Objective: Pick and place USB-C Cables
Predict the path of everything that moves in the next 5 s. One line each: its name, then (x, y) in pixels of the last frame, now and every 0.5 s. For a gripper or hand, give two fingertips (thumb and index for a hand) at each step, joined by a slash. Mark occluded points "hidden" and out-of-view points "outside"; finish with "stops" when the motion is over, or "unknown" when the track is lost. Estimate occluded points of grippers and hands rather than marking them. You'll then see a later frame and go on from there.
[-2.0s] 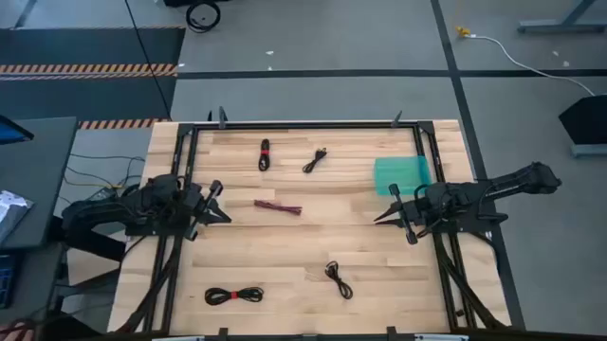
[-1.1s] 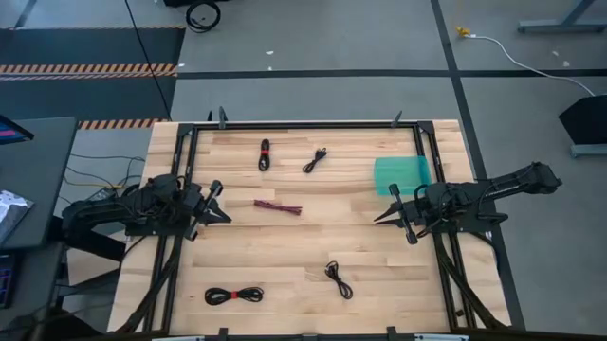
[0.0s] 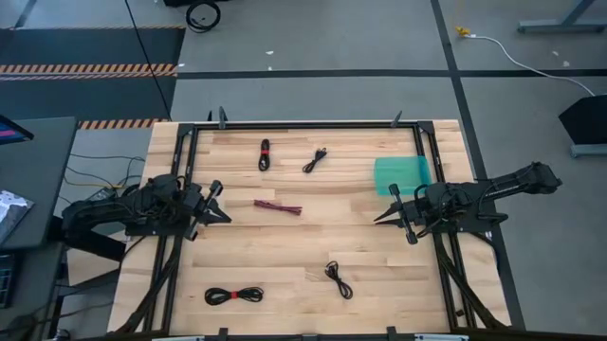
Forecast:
robot's left gripper: (231, 220)/(230, 221) (231, 220)/(230, 221) (231, 220)/(230, 221) (231, 220)/(230, 221) (231, 220)/(230, 221) (223, 214)/(223, 215) (210, 209)/(209, 210) (203, 204)/(202, 205) (221, 209)/(220, 211) (230, 201)/(229, 203) (230, 200)/(230, 201)
robot's right gripper: (374, 224)/(373, 221) (374, 224)/(373, 221) (374, 224)/(373, 221) (374, 223)/(373, 221) (374, 222)/(373, 220) (380, 215)/(379, 212) (387, 203)/(385, 200) (360, 180)/(360, 166) (317, 173)/(318, 159) (311, 174)/(309, 161) (318, 161)/(316, 149)

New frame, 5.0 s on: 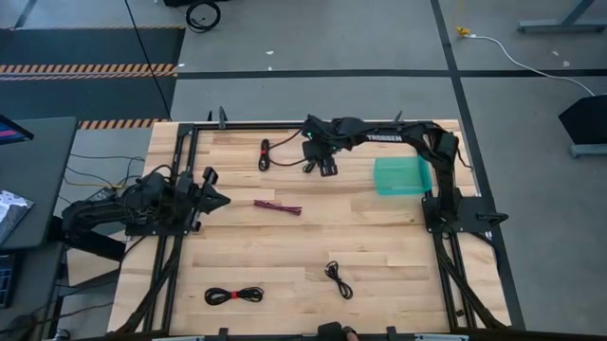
small black cable: (315, 160) (315, 160) (315, 159) (326, 150) (337, 142) hidden hidden hidden (401, 185) stops
operator's hand: (345, 339)/(349, 332) (348, 339)/(354, 328) (351, 336)/(358, 320) outside outside outside outside outside outside outside outside
robot's left gripper: (230, 200)/(230, 201) (232, 201)/(232, 203) (233, 202)/(232, 203) (233, 202)/(233, 203) (230, 199)/(229, 200) (218, 193)/(217, 194) (213, 214)/(212, 215) (213, 201)/(212, 202) (213, 200)/(212, 202) (234, 187)/(234, 189) (236, 184)/(236, 185)
robot's right gripper: (318, 161)/(316, 149) (319, 161)/(318, 149) (320, 157)/(320, 145) (323, 151)/(323, 150) (335, 139)/(335, 139) (391, 152)/(391, 152) (412, 176)/(412, 176) (412, 177)/(412, 176) (409, 168)/(410, 159) (343, 185)/(343, 175) (304, 210)/(304, 200)

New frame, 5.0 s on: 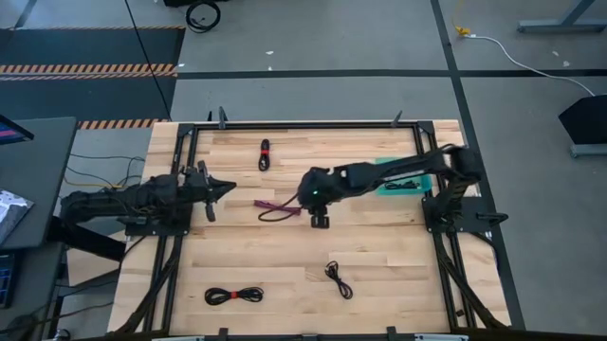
maroon cable: (278, 207) (278, 208) (278, 209) (297, 199) (334, 179) (370, 159) hidden hidden hidden (398, 177) (398, 177)
robot's right gripper: (304, 210)/(304, 200) (296, 218)/(296, 209) (293, 215)/(293, 205) (296, 213)/(296, 207) (325, 186)/(325, 184) (390, 162)/(390, 159) (418, 175)/(419, 172) (423, 182)/(423, 178) (413, 181)/(414, 175) (408, 184)/(413, 170) (348, 192)/(351, 179)

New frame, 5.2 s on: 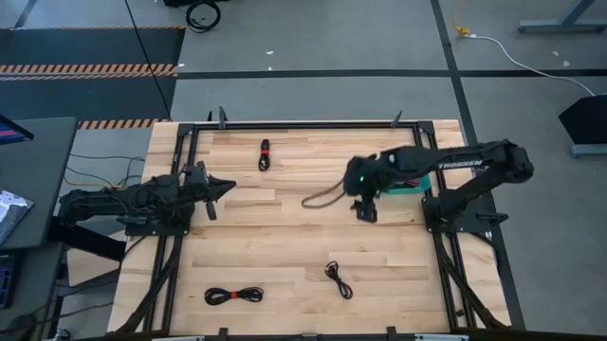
robot's left gripper: (236, 183)/(236, 184) (234, 176)/(234, 178) (232, 171)/(232, 172) (233, 174)/(234, 175) (234, 177)/(235, 178) (236, 179)/(236, 181) stops
robot's right gripper: (351, 210)/(352, 196) (354, 251)/(355, 237) (344, 286)/(345, 272) (342, 291)/(344, 278) (337, 283)/(341, 271) (347, 261)/(348, 258) (376, 212)/(377, 210) (391, 180)/(391, 178) (408, 174)/(408, 172) (403, 177)/(407, 165) (378, 162)/(386, 150)

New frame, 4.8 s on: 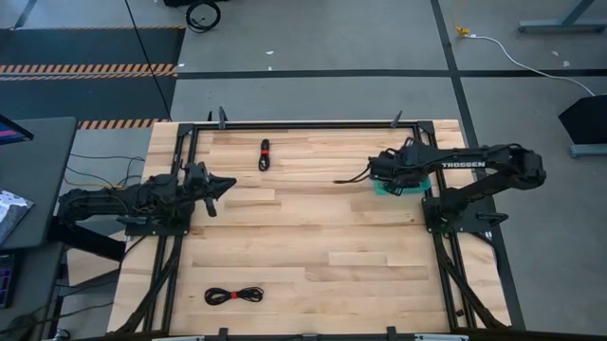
robot's left gripper: (236, 180)/(236, 182) (233, 178)/(233, 179) (237, 187)/(238, 188) (241, 207)/(241, 209) (229, 173)/(229, 174) (226, 155)/(230, 160) (245, 178)/(249, 191) (248, 230)/(244, 240) (246, 240)/(244, 251) (229, 264)/(227, 274) (220, 274)/(217, 285)
robot's right gripper: (397, 171)/(403, 157) (337, 157)/(345, 146) (303, 181)/(306, 168) (284, 175)/(288, 161) (286, 158)/(291, 144) (289, 144)/(294, 133) (290, 160)/(295, 150) (292, 187)/(298, 178) (293, 187)/(300, 178) (296, 192)/(302, 182) (299, 200)/(304, 190)

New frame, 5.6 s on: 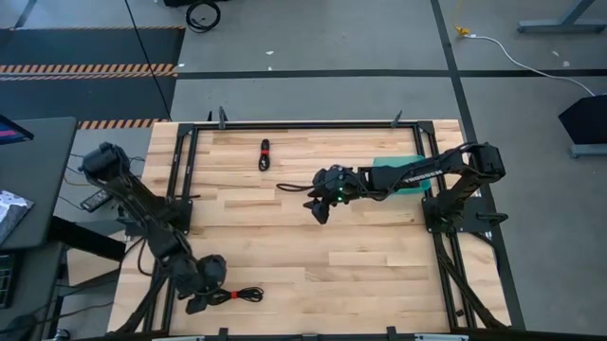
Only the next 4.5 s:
large black cable with red strap: (234, 296) (234, 296) (234, 296) (234, 295) (237, 288) (249, 260) (271, 223) (281, 213) (283, 212) (285, 211)
robot's left gripper: (218, 294)/(216, 305) (219, 286)/(218, 297) (218, 284)/(218, 295) (218, 278)/(218, 289) (218, 279)/(218, 282) (233, 258)/(233, 259) (254, 222)/(254, 223) (267, 210)/(267, 211) (267, 214)/(267, 215) (273, 216)/(273, 217)
robot's right gripper: (303, 206)/(308, 196) (303, 209)/(308, 199) (303, 209)/(308, 199) (303, 209)/(308, 199) (303, 209)/(308, 199) (303, 208)/(307, 197) (296, 216)/(295, 202) (298, 208)/(300, 195) (298, 205)/(301, 192) (300, 199)/(302, 189)

